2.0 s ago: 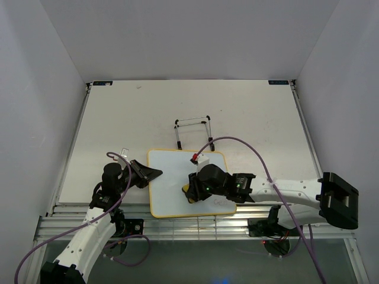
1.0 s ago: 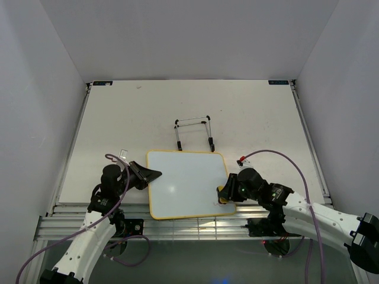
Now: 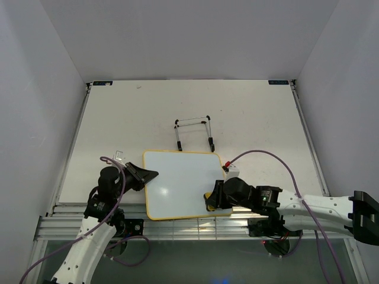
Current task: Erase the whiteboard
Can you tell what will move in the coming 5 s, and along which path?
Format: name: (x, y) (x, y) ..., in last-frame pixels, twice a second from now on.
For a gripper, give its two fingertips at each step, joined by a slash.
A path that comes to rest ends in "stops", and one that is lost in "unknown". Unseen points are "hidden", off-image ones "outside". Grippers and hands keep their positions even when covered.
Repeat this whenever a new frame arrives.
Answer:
yellow-framed whiteboard: (185, 185) (182, 183) (177, 180) (176, 176) (178, 174) (178, 174) (179, 175) (179, 174) (181, 179) (181, 181) (181, 177)
yellow bone-shaped eraser: (210, 202) (216, 201) (218, 197) (216, 193) (220, 188) (212, 187) (185, 188) (215, 180) (237, 174) (255, 169) (255, 169)
robot's left gripper: (156, 173)/(156, 172) (152, 172)/(153, 171) (147, 169)/(148, 168) (147, 166)/(148, 165) (147, 165)/(148, 164) (148, 166)/(148, 165) (150, 166)/(150, 165) (150, 165)/(151, 164) (153, 167)/(153, 166) (154, 168)/(155, 167) (155, 163)/(156, 162)
robot's right gripper: (207, 202)/(213, 202) (214, 201)/(219, 202) (216, 197)/(221, 198) (213, 193)/(218, 194) (216, 188)/(221, 188) (215, 177)/(219, 176) (181, 189)/(185, 187) (212, 181)/(216, 181) (233, 174)/(238, 175) (250, 167)/(260, 170) (251, 162)/(266, 166)

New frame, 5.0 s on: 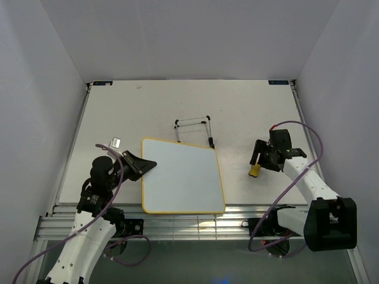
yellow-framed whiteboard: (181, 177) (191, 156) (198, 121) (203, 105) (198, 106) (194, 112) (195, 113) (197, 114) stops
robot's left gripper: (155, 163)/(156, 162) (164, 143)/(164, 143) (172, 109)/(173, 109) (176, 92)/(177, 93) (173, 94)/(174, 95) (168, 101)/(169, 101) (168, 104)/(169, 104) (168, 106)/(170, 107) (172, 102)/(173, 104) (171, 103)/(172, 106) (169, 107)/(170, 109)
robot's right gripper: (251, 162)/(266, 166) (253, 152)/(270, 156) (253, 154)/(270, 156) (251, 155)/(268, 157) (251, 157)/(268, 158) (250, 157)/(266, 158) (249, 157)/(265, 158) (247, 158)/(263, 158) stops

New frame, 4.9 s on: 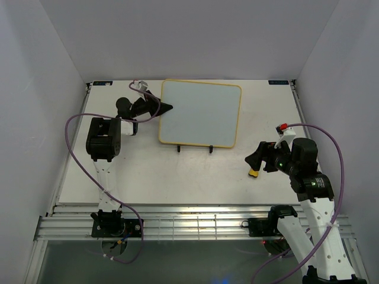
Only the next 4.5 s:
robot's left gripper: (170, 105)/(171, 107) (167, 110)/(168, 112) (165, 111)/(166, 114) (163, 108)/(167, 116) (159, 106)/(167, 119) (141, 102)/(154, 111) (116, 96)/(134, 93) (103, 123)/(125, 119) (98, 147)/(122, 146) (100, 150)/(124, 150)
robot's right gripper: (246, 158)/(261, 156) (245, 157)/(260, 155) (245, 157)/(259, 155) (245, 157)/(259, 155) (245, 157)/(259, 155) (247, 154)/(266, 152) (255, 150)/(274, 149) (267, 150)/(289, 152) (273, 150)/(296, 151) (277, 155)/(302, 156)

